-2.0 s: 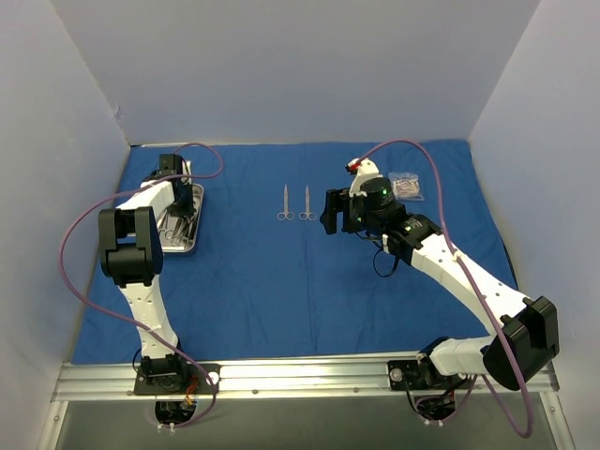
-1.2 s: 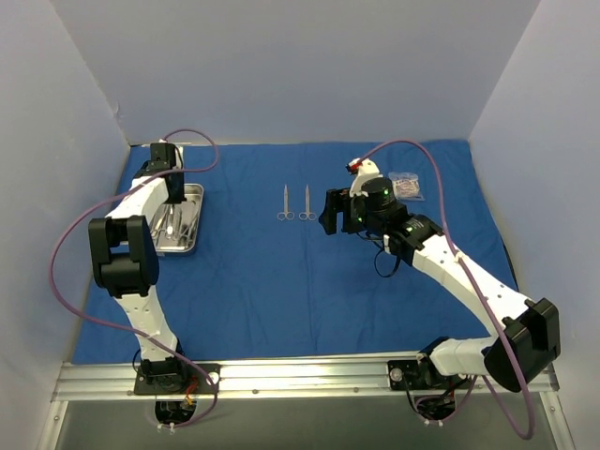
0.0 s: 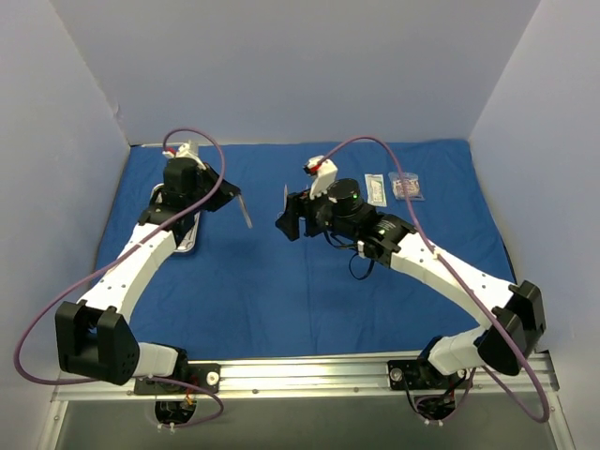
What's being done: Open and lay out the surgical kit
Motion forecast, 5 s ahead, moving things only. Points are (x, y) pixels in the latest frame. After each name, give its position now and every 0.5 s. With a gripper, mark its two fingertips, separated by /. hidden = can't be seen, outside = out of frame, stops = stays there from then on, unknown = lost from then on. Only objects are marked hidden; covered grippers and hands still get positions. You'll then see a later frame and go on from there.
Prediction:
steel tweezers: (245, 211) (259, 205) (264, 205) hidden hidden hidden hidden hidden hidden (380, 239) (380, 239)
left gripper: (238, 195)/(240, 192) (254, 192)/(256, 189) (258, 190)/(259, 187) (263, 188)/(244, 174) (254, 193)/(225, 164) (229, 208)/(213, 169) (224, 213)/(210, 173) (219, 212)/(206, 173) (214, 211)/(202, 173) (206, 209)/(195, 172) (181, 207)/(178, 183)
right gripper: (292, 240)/(276, 223) (273, 239)/(259, 224) (270, 227)/(263, 218) (283, 231)/(280, 227) (321, 242)/(318, 239) (375, 246)/(371, 245) (380, 249)/(377, 249) (379, 238)/(376, 234) (378, 226)/(375, 219) (375, 217)/(371, 205) (366, 223)/(357, 208)

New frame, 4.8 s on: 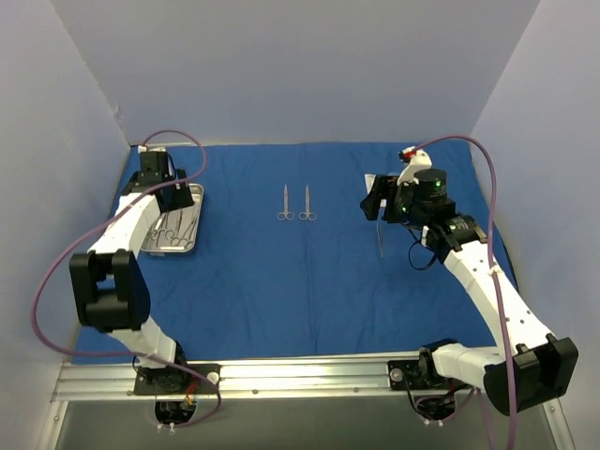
steel tweezers: (178, 224) (178, 224) (178, 224) (180, 223) (184, 221) (185, 220) (185, 220) (185, 220) (185, 220) (182, 217) (181, 205)
left gripper: (191, 204)/(182, 172) (170, 209)/(174, 196) (159, 213)/(170, 209) (161, 215)/(171, 210) (165, 216)/(174, 208) (170, 215)/(180, 208) (172, 213)/(184, 206) (174, 211)/(189, 204) (178, 210)/(188, 206) (178, 206)/(182, 204) (175, 192)/(178, 191)
right gripper: (369, 220)/(361, 204) (362, 226)/(352, 212) (355, 230)/(344, 217) (351, 231)/(340, 219) (348, 231)/(337, 219) (346, 233)/(335, 220) (344, 233)/(334, 221) (343, 234)/(332, 221) (342, 235)/(331, 222) (338, 239)/(326, 225) (313, 249)/(301, 235)

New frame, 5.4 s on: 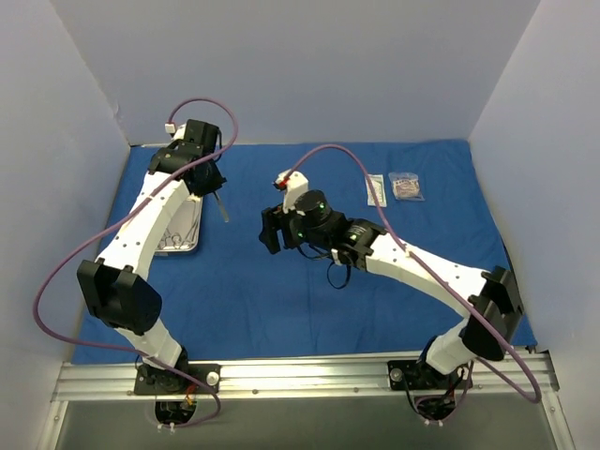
steel tweezers: (220, 205) (236, 214) (240, 217) (239, 216) (251, 200) (259, 189) (257, 190) (256, 190) (255, 192) (254, 200) hidden
left gripper: (214, 192)/(217, 190) (229, 202)/(232, 201) (233, 205)/(236, 203) (227, 210)/(239, 197) (232, 198)/(223, 170) (253, 176)/(214, 146) (259, 172)/(217, 145) (254, 174)/(241, 162) (249, 177)/(252, 173) (248, 187)/(251, 184) (245, 194)/(248, 192)
right gripper: (272, 253)/(260, 238) (251, 260)/(240, 241) (245, 237)/(239, 229) (244, 229)/(240, 224) (256, 218)/(253, 214) (262, 209)/(260, 205) (260, 209)/(258, 205) (261, 210)/(259, 207) (273, 220)/(259, 207) (269, 237)/(253, 212) (258, 240)/(246, 219)

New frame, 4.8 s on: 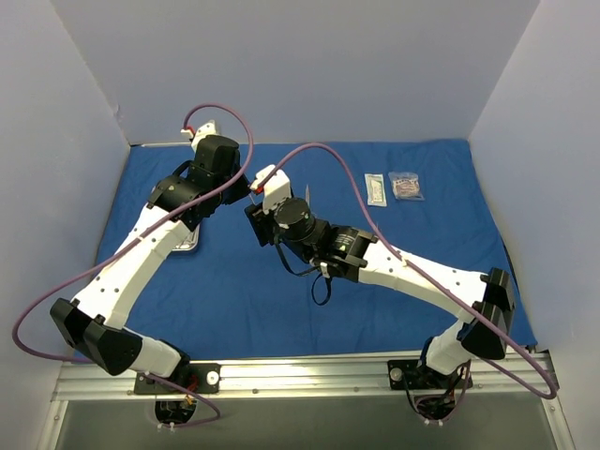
left gripper: (247, 193)/(250, 190) (243, 196)/(246, 193) (246, 193)/(242, 181) (247, 191)/(226, 159) (222, 211)/(204, 174) (221, 223)/(207, 184) stops
right gripper: (262, 246)/(248, 217) (254, 234)/(245, 221) (258, 226)/(253, 223) (296, 230)/(292, 227) (352, 242)/(349, 240) (362, 245)/(359, 244) (367, 250)/(364, 249) (371, 252)/(366, 251) (372, 252)/(365, 251) (372, 252)/(364, 251) (373, 249)/(364, 245)

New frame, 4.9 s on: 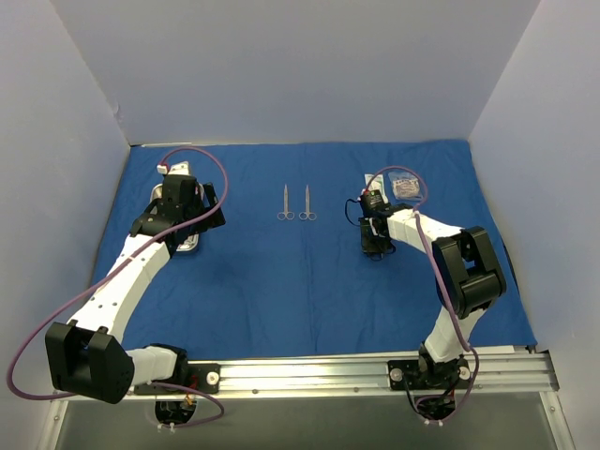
left gripper: (224, 223)/(210, 185) (214, 218)/(201, 181) (205, 213)/(192, 177) (178, 214)/(184, 197) (161, 223)/(181, 215) (164, 225)/(184, 218) (175, 223)/(194, 215) (167, 212)/(182, 207) (167, 211)/(178, 208) (162, 211)/(175, 208) (161, 212)/(171, 209)
right gripper: (373, 252)/(364, 250) (373, 239)/(365, 232) (373, 226)/(367, 213) (371, 229)/(364, 213) (367, 233)/(359, 218) (364, 233)/(357, 218) (362, 233)/(355, 219) (360, 232)/(354, 219) stops

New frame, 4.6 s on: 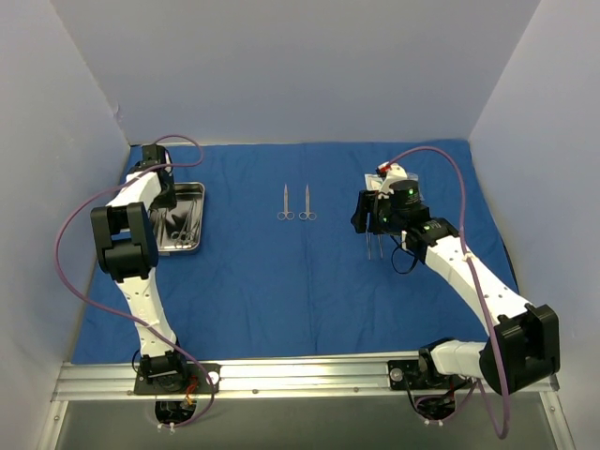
steel tweezers: (162, 227) (164, 225) (165, 224) (165, 222) (163, 217) (177, 204) (204, 200) (231, 202) (257, 203) hidden hidden
left gripper: (161, 211)/(174, 208) (161, 212)/(170, 209) (161, 212)/(166, 210) (159, 211)/(163, 209) (155, 205)/(159, 203) (169, 191)/(172, 189) (197, 187)/(199, 184) (224, 187)/(227, 184) (252, 187)/(254, 184) (242, 194)/(238, 176) (230, 200)/(220, 168)
right gripper: (358, 233)/(351, 220) (358, 233)/(350, 220) (357, 233)/(350, 220) (357, 233)/(349, 220) (356, 233)/(347, 220) (335, 238)/(322, 224) (313, 239)/(297, 225) (294, 237)/(277, 224) (274, 234)/(257, 222) (297, 238)/(285, 230) (323, 243)/(316, 238)

